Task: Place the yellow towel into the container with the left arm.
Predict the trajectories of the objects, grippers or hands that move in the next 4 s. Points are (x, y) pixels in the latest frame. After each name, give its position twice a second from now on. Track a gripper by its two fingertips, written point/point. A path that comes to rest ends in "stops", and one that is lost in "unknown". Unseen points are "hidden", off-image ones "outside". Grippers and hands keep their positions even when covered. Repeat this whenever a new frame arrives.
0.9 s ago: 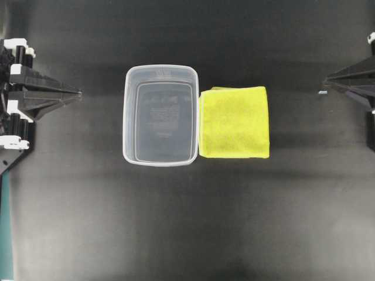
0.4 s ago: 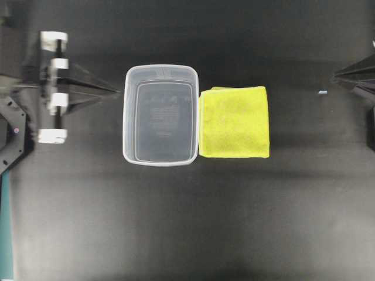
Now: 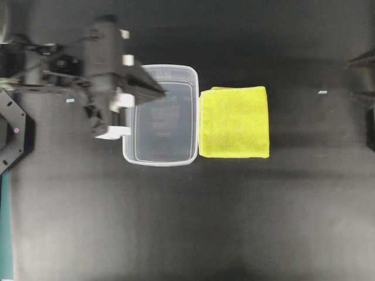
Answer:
yellow towel: (234, 122) (234, 122) (234, 122) (234, 124) (249, 118) (229, 114) (200, 111) (171, 107) (166, 107)
robot's left gripper: (165, 85)/(165, 95) (223, 66)/(223, 110) (241, 94)/(239, 131) (237, 109)/(236, 134) (251, 118)/(250, 124) (211, 87)/(210, 95) (173, 85)/(172, 93) (166, 91)/(166, 98) (165, 81)/(161, 119)
robot's right gripper: (357, 95)/(352, 57) (363, 101)/(357, 54) (365, 100)/(359, 52) (365, 100)/(359, 52) (367, 99)/(360, 52) (368, 98)/(362, 51) (369, 98)/(362, 51) (369, 98)/(362, 51) (372, 96)/(365, 48)

